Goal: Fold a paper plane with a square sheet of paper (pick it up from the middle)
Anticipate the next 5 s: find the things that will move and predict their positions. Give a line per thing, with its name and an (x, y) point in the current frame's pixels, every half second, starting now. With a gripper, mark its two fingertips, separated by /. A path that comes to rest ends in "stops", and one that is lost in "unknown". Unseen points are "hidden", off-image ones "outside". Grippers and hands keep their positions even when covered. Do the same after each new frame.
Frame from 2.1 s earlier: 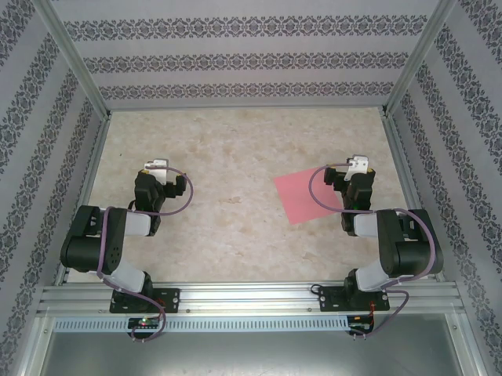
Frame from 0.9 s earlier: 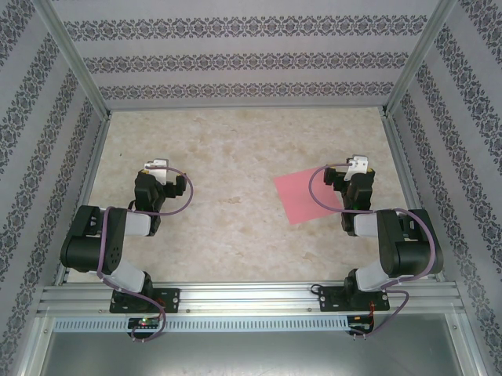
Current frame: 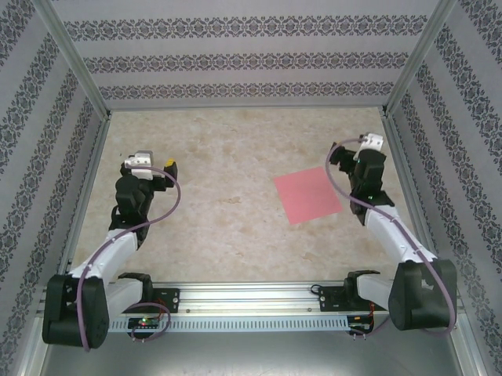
pink square paper sheet: (307, 194) (307, 194) (307, 195) (292, 199) (286, 204) (285, 204) (281, 204) (276, 204) stops
robot's left gripper: (140, 159)/(169, 160) (144, 167)/(169, 159) (172, 185)/(192, 176) (177, 188)/(196, 180) (201, 192)/(221, 187) (209, 194)/(230, 190) (201, 188)/(224, 185) (196, 186)/(220, 182) (201, 188)/(223, 185) (206, 193)/(228, 189) (206, 192)/(228, 189)
robot's right gripper: (338, 145)/(367, 152) (294, 176)/(315, 182) (280, 203)/(302, 209) (259, 202)/(279, 210) (258, 189)/(279, 199) (265, 180)/(284, 189) (241, 187)/(260, 191) (252, 172)/(279, 174) (265, 194)/(291, 193) (262, 202)/(287, 200) (261, 202)/(284, 201)

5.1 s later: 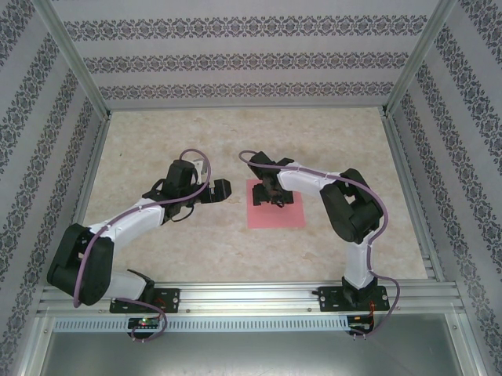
pink square paper sheet: (275, 204) (275, 203) (274, 203) (272, 203) (272, 202) (262, 193) (251, 194) (249, 200) (253, 204) (257, 207) (258, 208)
robot's left gripper: (207, 191)/(229, 188) (209, 190)/(230, 187) (210, 191)/(231, 188) (210, 192)/(232, 189) (210, 192)/(232, 189) (209, 193)/(230, 190) (207, 192)/(229, 189) (209, 191)/(230, 189) (211, 194)/(232, 191) (215, 196)/(234, 193) (219, 200)/(238, 198)
robot's right gripper: (261, 202)/(282, 201) (260, 200)/(284, 199) (259, 201)/(284, 200) (259, 200)/(281, 199) (263, 199)/(277, 199) (260, 187)/(270, 188) (246, 187)/(254, 192) (250, 197)/(258, 203) (256, 202)/(269, 210) (259, 203)/(275, 210) (262, 204)/(278, 211)

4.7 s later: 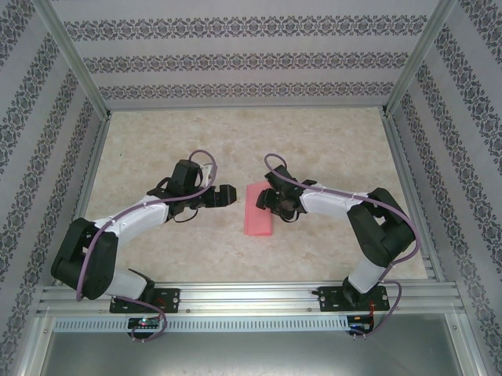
robot's left gripper: (217, 198)/(236, 196) (220, 200)/(238, 198) (220, 200)/(239, 198) (222, 200)/(238, 198) (229, 200)/(241, 198) (238, 202)/(243, 201) (247, 205)/(250, 204) (247, 206)/(250, 205) (237, 196)/(242, 195) (239, 201)/(244, 200) (249, 206)/(249, 206)

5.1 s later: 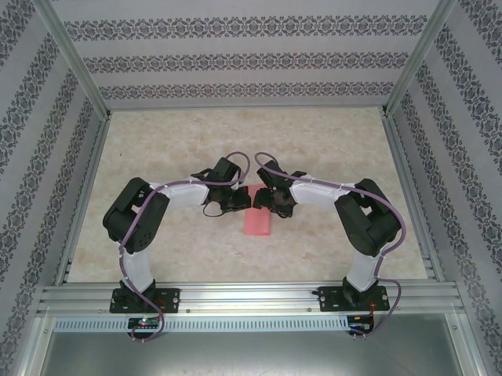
robot's right gripper: (260, 207)/(280, 213) (259, 206)/(280, 212) (262, 186)/(270, 190) (261, 205)/(261, 205) (263, 208)/(263, 208) (263, 210)/(264, 210) (262, 210)/(263, 211) (263, 219)/(265, 220) (262, 227)/(264, 228) (262, 228)/(264, 228) (265, 231)/(267, 232)

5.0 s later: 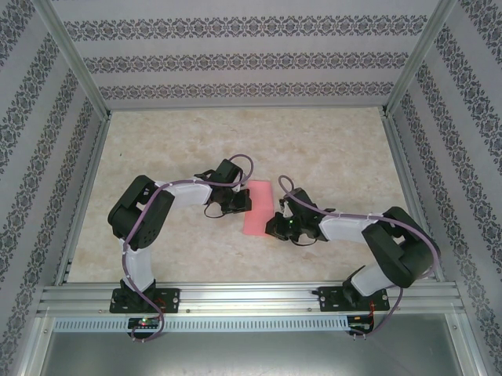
robot's right gripper: (265, 232)/(266, 233) (264, 199)/(265, 199) (265, 205)/(266, 206) (264, 196)/(265, 196) (266, 197)/(267, 197) (266, 193)/(267, 194) (266, 182)/(267, 182) (268, 187)/(269, 188) (269, 184)/(270, 185) stops

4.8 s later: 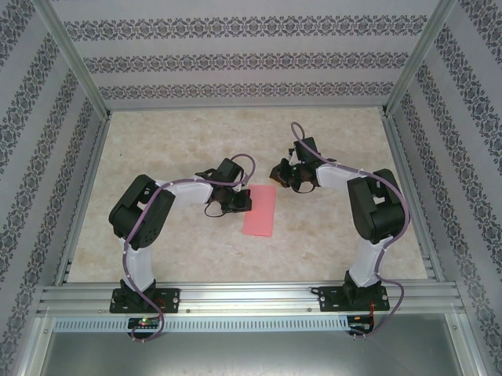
robot's left gripper: (249, 210)/(249, 210) (249, 210)/(249, 210) (249, 210)/(249, 210) (249, 210)/(249, 210) (249, 210)/(249, 210) (249, 210)/(249, 210) (249, 210)/(249, 210) (247, 210)/(249, 210) (233, 208)/(245, 205) (230, 213)/(241, 208) (230, 214)/(241, 209)
robot's right gripper: (270, 178)/(271, 179) (270, 184)/(271, 185) (265, 184)/(267, 186) (267, 197)/(269, 199) (265, 213)/(267, 214) (264, 223)/(266, 224) (262, 228)/(265, 229) (264, 233)/(269, 235) (268, 207)/(277, 212) (260, 209)/(267, 213) (259, 210)/(267, 213)

